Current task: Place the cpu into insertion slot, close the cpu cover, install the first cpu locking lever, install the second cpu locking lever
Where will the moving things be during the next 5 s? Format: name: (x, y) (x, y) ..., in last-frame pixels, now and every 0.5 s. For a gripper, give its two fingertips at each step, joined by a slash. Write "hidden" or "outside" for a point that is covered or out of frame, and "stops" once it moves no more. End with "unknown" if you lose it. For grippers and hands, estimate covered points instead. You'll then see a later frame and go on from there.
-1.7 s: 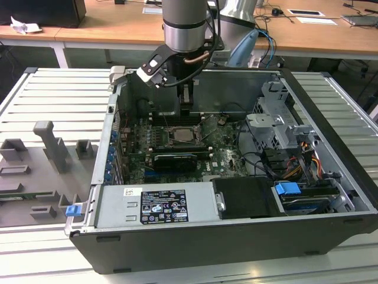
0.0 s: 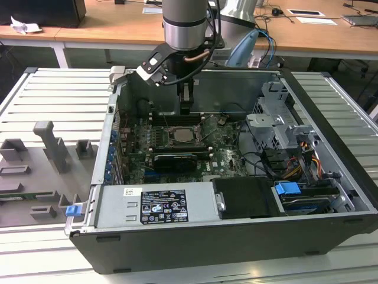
gripper: (185, 117)/(185, 116) (185, 116)/(185, 116) (185, 116)/(185, 116) (185, 116)/(185, 116) (185, 116)/(185, 115) (185, 115)/(185, 115) (194, 115)/(194, 115) (198, 115)/(198, 115) (200, 115)/(200, 114) stops

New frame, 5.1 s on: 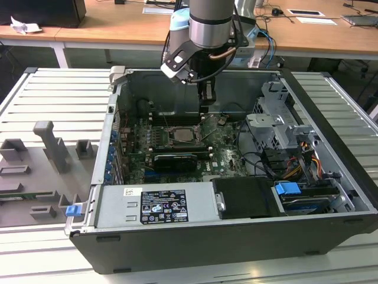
gripper: (204, 115)/(204, 114) (205, 115)/(205, 114) (205, 115)/(205, 114) (206, 115)/(206, 114) (207, 115)/(207, 114) (208, 115)/(208, 114) (209, 114)/(209, 114) (209, 114)/(209, 114) (210, 114)/(210, 114) (212, 114)/(212, 114) (215, 116)/(215, 116)

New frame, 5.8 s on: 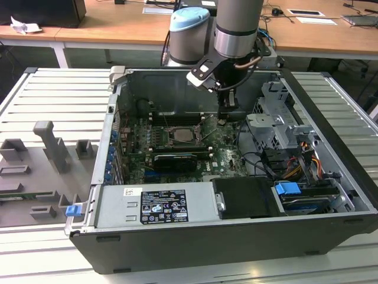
metal CPU socket cover: (207, 127) (206, 127) (205, 127) (205, 126) (204, 126) (202, 126) (201, 125) stops
gripper: (222, 120)/(222, 120) (224, 123)/(224, 123) (220, 125)/(220, 125) (219, 125)/(219, 125) (217, 125)/(217, 125) (214, 125)/(214, 125) (212, 125)/(212, 125) (211, 125)/(211, 125) (209, 125)/(209, 125) stops

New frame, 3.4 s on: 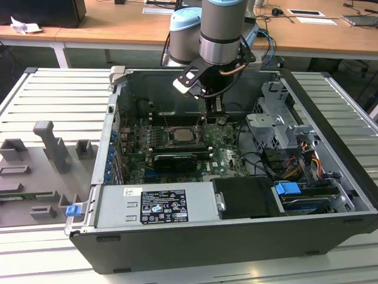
metal CPU socket cover: (200, 125) (199, 125) (199, 125) (198, 125) (197, 125) (195, 127) (192, 129) (189, 132) (186, 134) stops
gripper: (211, 125)/(211, 125) (209, 125)/(209, 125) (208, 125)/(208, 125) (207, 125)/(207, 125) (206, 125)/(206, 125) (205, 125)/(204, 125) (203, 125)/(203, 125) (195, 126)/(195, 125) (189, 126)/(189, 126) (184, 126)/(184, 126) (181, 126)/(181, 126)

